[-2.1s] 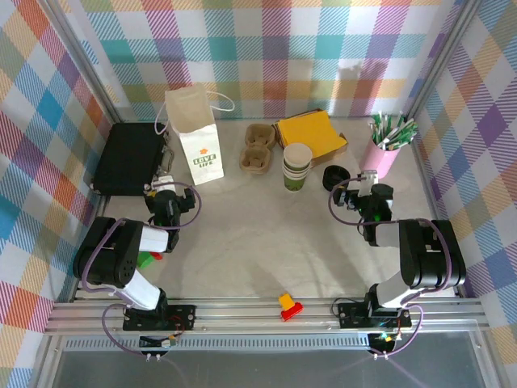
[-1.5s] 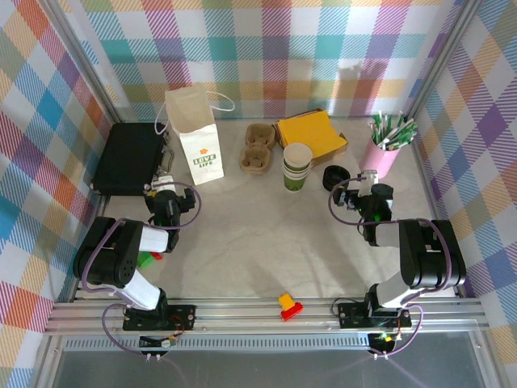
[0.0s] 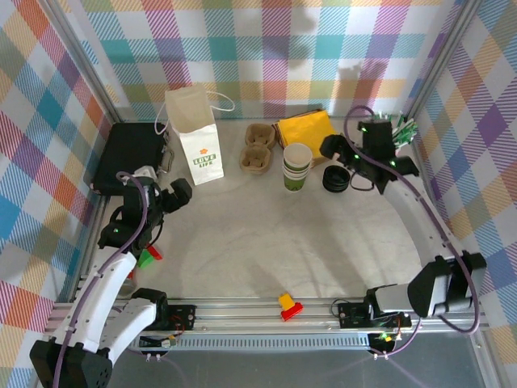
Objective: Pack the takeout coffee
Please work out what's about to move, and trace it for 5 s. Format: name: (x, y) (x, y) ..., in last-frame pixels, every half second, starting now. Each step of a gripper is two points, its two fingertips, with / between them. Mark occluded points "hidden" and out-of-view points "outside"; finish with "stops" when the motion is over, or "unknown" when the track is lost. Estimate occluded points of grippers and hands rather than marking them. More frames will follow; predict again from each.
green paper cup: (296, 160) (296, 160) (296, 160) (295, 157) (292, 149) (279, 192) (272, 223) (269, 231) stops
robot's left gripper: (157, 198)/(183, 185) (172, 199)/(197, 186) (174, 203)/(199, 191) (174, 204)/(198, 192) (172, 204)/(197, 192) (174, 208)/(198, 199) (176, 210)/(199, 203) (177, 211)/(200, 204) (178, 211)/(201, 203) (167, 205)/(190, 197) (174, 204)/(195, 197)
robot's right gripper: (327, 147)/(351, 160) (308, 157)/(327, 163) (307, 156)/(318, 159) (309, 155)/(310, 155) (310, 142)/(311, 142) (290, 183)/(291, 183) (285, 215)/(286, 215) (281, 223)/(281, 223) (276, 225)/(288, 222) (293, 197)/(313, 193) (331, 166)/(352, 169)

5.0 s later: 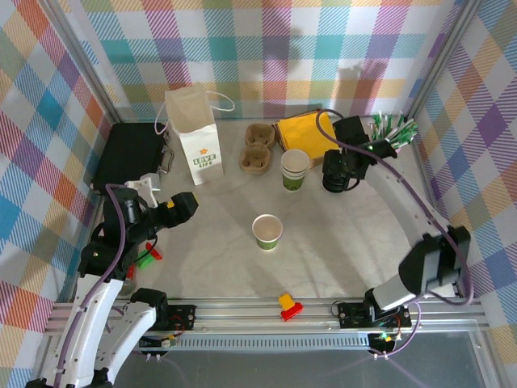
black cup lid: (336, 175) (336, 175) (336, 175) (337, 175) (338, 175) (341, 162) (327, 161) (303, 180) (294, 192) (294, 196) (291, 194)
robot's left gripper: (174, 204)/(195, 197) (174, 204)/(195, 198) (173, 206)/(194, 200) (173, 207)/(194, 200) (172, 208)/(194, 201) (172, 209)/(194, 202) (179, 203)/(198, 199) (237, 205)/(258, 214) (277, 201)/(298, 214) (284, 198)/(303, 208) (292, 200)/(300, 204)
robot's right gripper: (330, 166)/(351, 168) (327, 161)/(342, 165) (323, 168)/(335, 170) (323, 171)/(332, 173) (325, 173)/(330, 174) (329, 162)/(330, 163) (316, 146)/(317, 147) (297, 169)/(297, 171) (289, 183)/(290, 185) stops

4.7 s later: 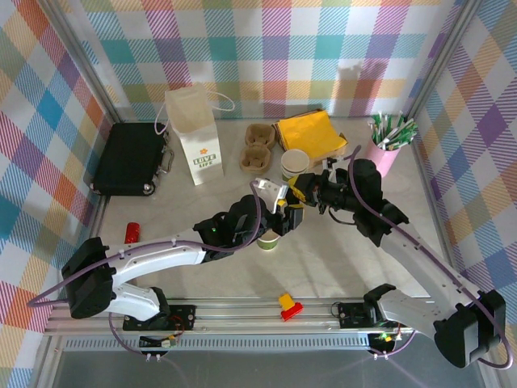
black cup lid: (294, 196) (289, 192) (284, 188) (266, 194) (243, 200) (242, 204) (243, 205) (242, 205) (249, 200) (264, 191) (272, 208)
robot's left gripper: (287, 199)/(302, 206) (292, 201)/(298, 204) (278, 194)/(283, 195) (261, 201)/(264, 200) (239, 208)/(242, 205) (239, 214)/(242, 210) (240, 213)/(243, 209) (239, 213)/(242, 209) (215, 206)/(227, 193) (189, 204)/(206, 196) (202, 206)/(221, 199)
robot's right gripper: (289, 184)/(289, 185) (293, 184)/(295, 188) (314, 176)/(323, 177) (311, 204)/(320, 192) (276, 221)/(283, 203) (252, 228)/(255, 212) (251, 218)/(253, 211) (252, 214)/(252, 213) (258, 210)/(258, 209) (277, 195)/(277, 194) (286, 206)/(286, 206)

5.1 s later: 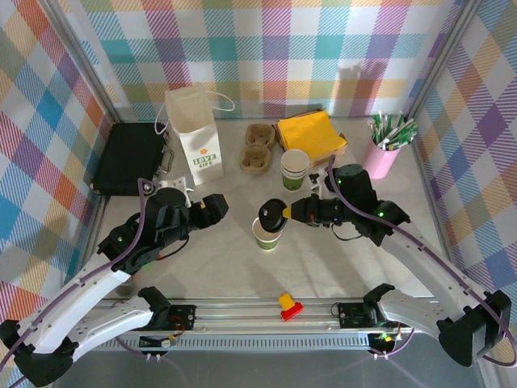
black cup lid: (273, 216) (274, 226) (273, 227) (271, 227) (269, 227) stops
robot's left gripper: (205, 206)/(224, 200) (216, 211)/(235, 205) (217, 212)/(236, 206) (218, 213)/(237, 207) (217, 212)/(235, 205) (216, 213)/(234, 206) (216, 213)/(234, 206) (217, 214)/(235, 206) (224, 216)/(244, 212) (240, 218)/(259, 217) (244, 224)/(258, 224)
robot's right gripper: (286, 213)/(286, 213) (286, 223)/(286, 223) (285, 224)/(285, 224) (284, 225)/(284, 225) (282, 225)/(284, 226) (283, 227)/(286, 230) (281, 228)/(285, 231) (279, 230)/(285, 233) (279, 222)/(289, 226) stops

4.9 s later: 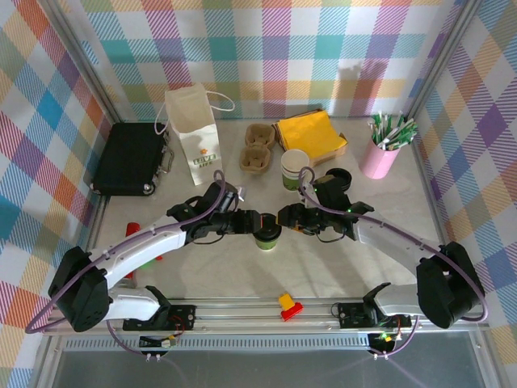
robot's left gripper: (244, 223)/(259, 222) (246, 224)/(259, 223) (250, 222)/(259, 222) (250, 222)/(259, 222) (247, 219)/(260, 219) (206, 206)/(225, 203) (174, 215)/(194, 208) (175, 216)/(196, 210) stops
robot's right gripper: (277, 222)/(288, 226) (276, 221)/(287, 225) (277, 221)/(289, 224) (277, 221)/(288, 224) (279, 217)/(291, 220) (267, 216)/(286, 214) (257, 225)/(279, 217) (256, 228)/(279, 219) stops

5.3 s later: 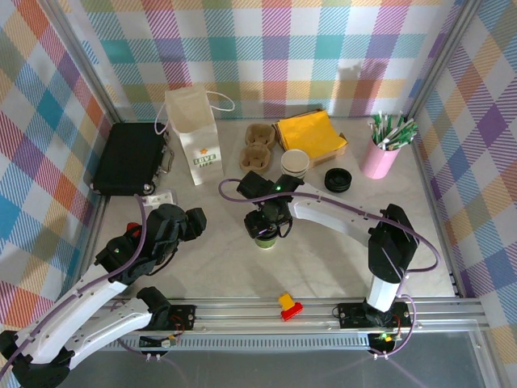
green paper cup: (265, 231) (291, 222) (318, 212) (343, 203) (366, 196) (371, 194) stops
black cup lid: (264, 226) (291, 216) (319, 206) (345, 196) (368, 188) (374, 187) stops
robot's left gripper: (176, 218)/(198, 212) (176, 218)/(197, 212) (175, 218)/(197, 212) (172, 220)/(194, 214) (171, 221)/(193, 215) (171, 221)/(194, 215) (171, 219)/(194, 213) (194, 210)/(216, 206) (233, 187)/(253, 187) (239, 164)/(253, 164) (235, 157)/(248, 156)
robot's right gripper: (256, 231)/(275, 221) (262, 227)/(281, 218) (306, 208)/(327, 204) (340, 195)/(362, 196) (363, 185)/(384, 189) (366, 183)/(389, 188) (370, 169)/(397, 175) (342, 160)/(363, 169) (327, 187)/(339, 195) (315, 211)/(331, 214) (309, 214)/(328, 213)

